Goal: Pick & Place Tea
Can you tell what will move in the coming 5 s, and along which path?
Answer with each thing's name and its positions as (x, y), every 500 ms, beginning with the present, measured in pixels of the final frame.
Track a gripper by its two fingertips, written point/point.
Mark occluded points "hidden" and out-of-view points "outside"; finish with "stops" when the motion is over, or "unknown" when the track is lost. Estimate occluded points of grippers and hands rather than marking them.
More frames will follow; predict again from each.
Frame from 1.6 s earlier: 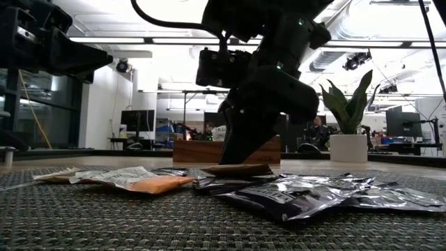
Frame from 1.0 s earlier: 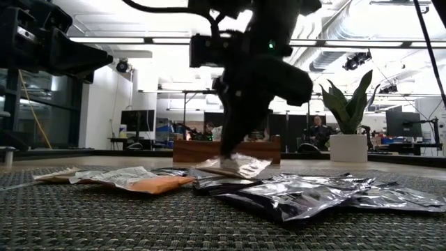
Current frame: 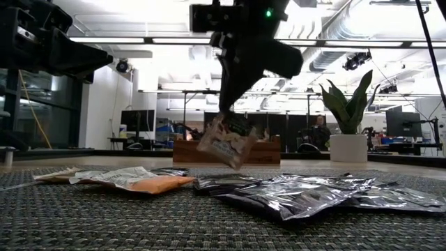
brown tea packet: (227, 143) (238, 133) (250, 123) (258, 122) (259, 129) (259, 133) (258, 138) (257, 142) stops
robot's right gripper: (223, 108)/(223, 108) (235, 89)/(235, 89) (245, 88)/(245, 88) (249, 107)/(249, 107) (249, 114)/(249, 114) (249, 115)/(249, 115) (249, 125)/(249, 125) (251, 129)/(246, 124) (250, 117)/(242, 108) (231, 102)/(223, 94) (205, 102)/(197, 102)

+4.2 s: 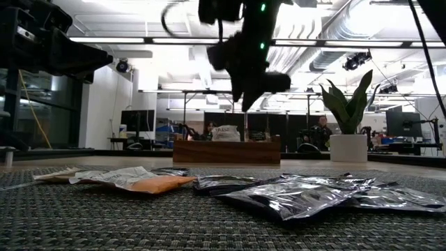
dark foil tea packet: (319, 178) (319, 178) (319, 178) (319, 178) (319, 178) (319, 178) (319, 178) (319, 178) (321, 177) (317, 178) (310, 177)
purple foil tea packet: (293, 195) (293, 195) (293, 195) (293, 195) (293, 195) (293, 195) (293, 195) (293, 195) (292, 195) (288, 194) (281, 192)
robot's right gripper: (245, 110)/(237, 101) (219, 98)/(212, 91) (200, 103)/(192, 103) (213, 123)/(206, 122) (302, 131)/(284, 133) (385, 134)/(357, 141) (348, 156)/(341, 162) (365, 152)/(374, 165) (356, 168)/(376, 183) (346, 168)/(368, 182) (328, 173)/(349, 184)

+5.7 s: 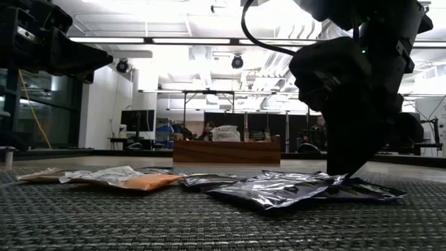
dark foil tea packet: (300, 176) (305, 173) (297, 161) (287, 170) (284, 173) (284, 173) (283, 173) (283, 172) (283, 170) (278, 159) (270, 142)
purple foil tea packet: (272, 190) (271, 190) (260, 192) stops
robot's right gripper: (334, 183)/(341, 186) (343, 186)/(343, 186) (317, 149)/(317, 149) (269, 99)/(269, 99) (284, 130)/(284, 130) (297, 170)/(294, 168) (294, 168)/(292, 161) (298, 189)/(298, 181) (299, 191)/(300, 189) (296, 183)/(296, 183) (275, 136)/(275, 136)

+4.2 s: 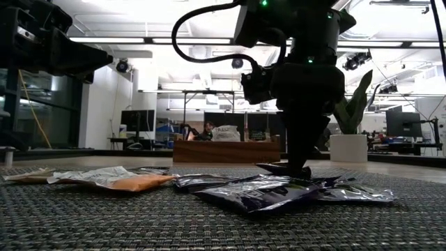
dark foil tea packet: (284, 169) (275, 152) (266, 135) (258, 120) (253, 116) (239, 110) (216, 97) (212, 93) (212, 90) (210, 89) (208, 90)
robot's left gripper: (110, 60)/(105, 57) (110, 60)/(105, 57) (110, 60)/(105, 57) (109, 59)/(105, 56) (110, 56)/(105, 53) (114, 51)/(111, 47) (132, 62)/(130, 53) (166, 73)/(169, 65) (182, 83)/(190, 80) (192, 83)/(199, 79) (197, 82)/(200, 77)
robot's right gripper: (300, 191)/(300, 190) (288, 165)/(288, 165) (268, 125)/(268, 124) (264, 116)/(264, 116) (257, 111)/(257, 111) (248, 111)/(248, 111) (221, 92)/(221, 92) (216, 89)/(216, 89) (214, 85)/(214, 85) (214, 85)/(214, 85) (217, 89)/(217, 89)

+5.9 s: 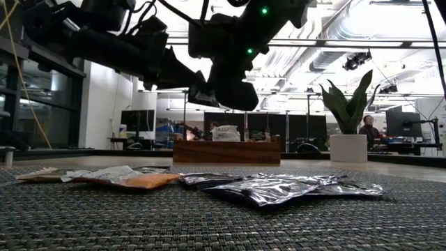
dark foil tea packet: (203, 91) (202, 92) (203, 99) (200, 105) (194, 111) (198, 117) (197, 123) (196, 130) (196, 137) (197, 146) (197, 146)
robot's left gripper: (195, 82)/(200, 78) (199, 79)/(199, 79) (198, 83)/(198, 83) (194, 96)/(194, 96) (186, 99)/(186, 99) (196, 104)/(196, 104) (195, 116)/(195, 116) (192, 122)/(192, 122) (190, 125)/(191, 125) (193, 110)/(195, 108) (191, 108)/(190, 105)
robot's right gripper: (209, 87)/(209, 87) (208, 87)/(208, 87) (214, 78)/(215, 66) (251, 77)/(254, 69) (248, 78)/(251, 72) (242, 75)/(244, 70) (244, 76)/(246, 71) (244, 76)/(246, 71) (243, 76)/(245, 71) (243, 77)/(243, 75) (251, 105)/(247, 104)

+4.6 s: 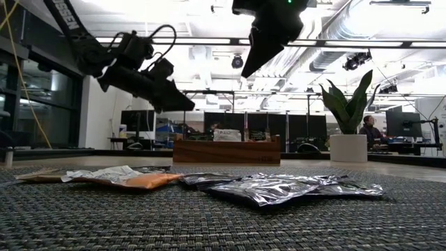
robot's left gripper: (192, 106)/(194, 103) (189, 111)/(188, 108) (184, 96)/(181, 90) (207, 88)/(205, 81) (269, 99)/(270, 96) (270, 95)/(270, 95) (291, 128)/(291, 128) (312, 126)/(312, 126) (316, 138)/(316, 138) (313, 144)/(313, 144) (308, 164)/(308, 164)
robot's right gripper: (243, 76)/(243, 76) (256, 110)/(251, 109) (310, 129)/(300, 130) (364, 137)/(346, 142) (385, 134)/(361, 139) (381, 127)/(357, 134) (388, 119)/(363, 131) (391, 119)/(366, 131) (406, 117)/(367, 118) (391, 169)/(352, 143) (384, 178)/(345, 149)

